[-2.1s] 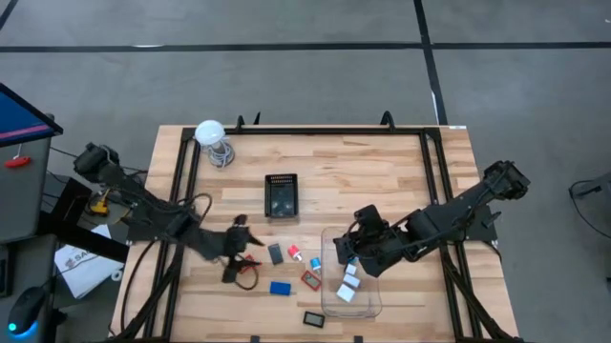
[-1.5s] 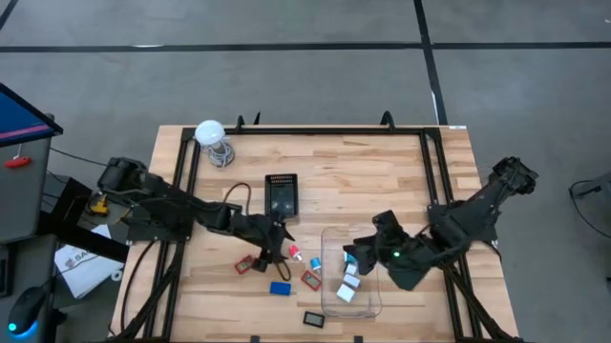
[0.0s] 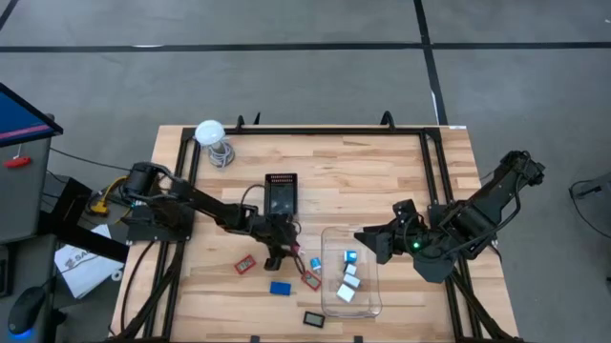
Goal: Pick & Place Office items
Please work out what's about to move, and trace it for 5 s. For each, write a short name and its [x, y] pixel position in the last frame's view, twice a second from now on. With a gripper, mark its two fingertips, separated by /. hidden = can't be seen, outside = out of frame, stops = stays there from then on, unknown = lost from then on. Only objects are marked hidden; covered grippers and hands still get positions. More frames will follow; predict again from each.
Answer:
pink stamp: [298, 252] [288, 242] [320, 242] [346, 243] [351, 247] [356, 248] stops
robot's left gripper: [300, 249]/[298, 256] [291, 243]/[289, 251] [341, 247]/[340, 255] [351, 244]/[352, 251] [354, 240]/[355, 250] [360, 224]/[362, 236] [313, 223]/[313, 235] [302, 246]/[303, 267] [311, 248]/[312, 273] [316, 249]/[316, 270] [314, 248]/[315, 267]
robot's right gripper: [355, 234]/[363, 229] [356, 238]/[364, 231] [360, 238]/[367, 231] [367, 233]/[373, 226] stops

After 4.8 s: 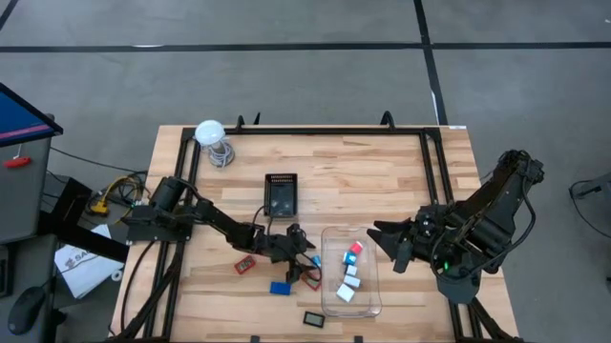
light blue stamp: [316, 262] [315, 260] [315, 257] [314, 255] hidden hidden hidden hidden hidden hidden [337, 272]
robot's left gripper: [316, 250]/[316, 269] [316, 246]/[318, 265] [318, 248]/[319, 266] [324, 252]/[325, 265] [323, 256]/[323, 263] [315, 244]/[316, 251] [327, 235]/[327, 244] [356, 246]/[356, 255] [362, 248]/[362, 256] [361, 250]/[361, 260] [354, 260]/[352, 270]

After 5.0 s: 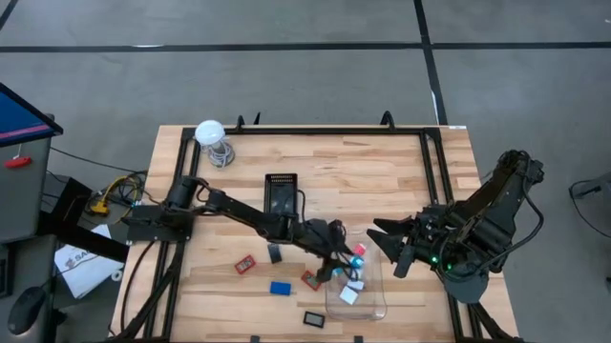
robot's left gripper: [354, 260]/[352, 270] [340, 255]/[340, 256] [335, 255]/[335, 255] [332, 251]/[332, 251] [333, 249]/[333, 250] [324, 229]/[324, 234] [257, 245]/[257, 258] [239, 259]/[242, 275] [238, 258]/[246, 275] [239, 260]/[247, 274] [244, 259]/[249, 266]

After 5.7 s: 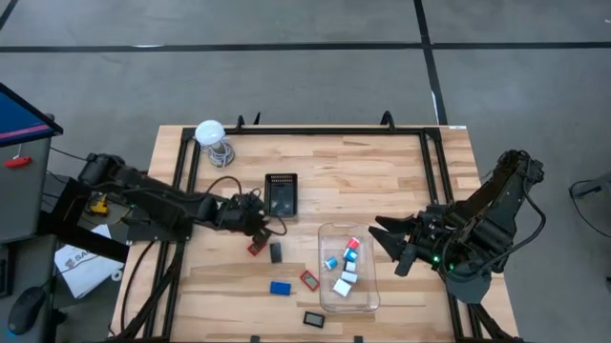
red ink pad: [258, 246] [256, 247] [256, 247] [256, 247] [256, 246] [261, 238] [273, 204] [278, 174] [283, 187] [284, 196] [284, 196]
robot's left gripper: [265, 218]/[269, 223] [251, 236]/[260, 251] [252, 243]/[261, 257] [251, 244]/[260, 255] [251, 249]/[256, 255] [255, 240]/[261, 246] [270, 201]/[276, 207] [272, 172]/[278, 177] [277, 184]/[283, 190] [279, 186]/[285, 193] [274, 241]/[271, 257]

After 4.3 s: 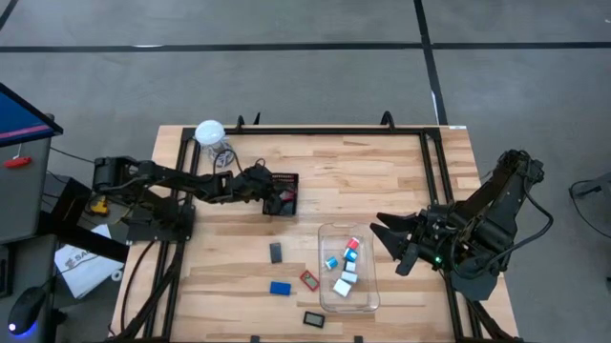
robot's left gripper: [277, 184]/[283, 190] [278, 209]/[282, 220] [277, 246]/[269, 265] [285, 255]/[269, 269] [283, 251]/[267, 263] [280, 248]/[270, 258] [280, 250]/[275, 258] [296, 242]/[295, 252] [299, 220]/[300, 230] [282, 171]/[288, 178] [279, 183]/[284, 190]

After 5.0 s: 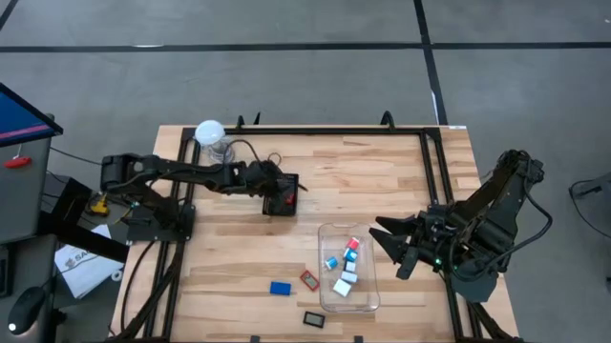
blue ink pad: [280, 288] [280, 288] [280, 288] [280, 288] [280, 288] [280, 288] [280, 288] [280, 287] [281, 287] [289, 268] [284, 210]
robot's left gripper: [279, 183]/[284, 190] [281, 186]/[286, 194] [285, 190]/[290, 198] [281, 249]/[276, 265] [267, 280]/[264, 301] [275, 278]/[273, 298] [275, 277]/[273, 296] [275, 278]/[272, 297] [278, 280]/[276, 296] [282, 275]/[282, 285] [282, 206]/[287, 214]

